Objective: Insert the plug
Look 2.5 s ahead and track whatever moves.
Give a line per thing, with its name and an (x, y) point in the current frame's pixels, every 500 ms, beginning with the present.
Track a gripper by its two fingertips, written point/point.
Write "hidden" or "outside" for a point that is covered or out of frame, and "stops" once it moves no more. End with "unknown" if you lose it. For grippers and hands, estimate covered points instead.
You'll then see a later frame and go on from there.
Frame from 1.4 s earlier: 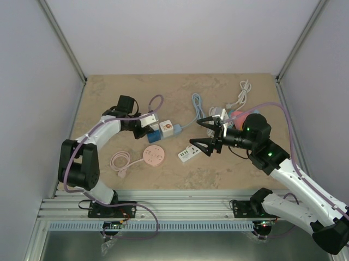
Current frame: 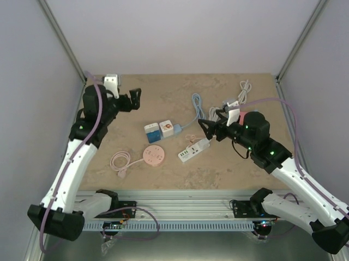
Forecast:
robot's left gripper: (118, 89)/(140, 90) (118, 123)/(136, 117) (123, 130)/(138, 124) (114, 129)/(131, 122) (93, 127)/(113, 120) (90, 128)/(111, 121)
robot's right gripper: (199, 120)/(216, 111) (213, 114)/(233, 112) (212, 120)/(232, 120) (222, 123)/(243, 124) (260, 121)/(284, 126) (279, 125)/(303, 133)

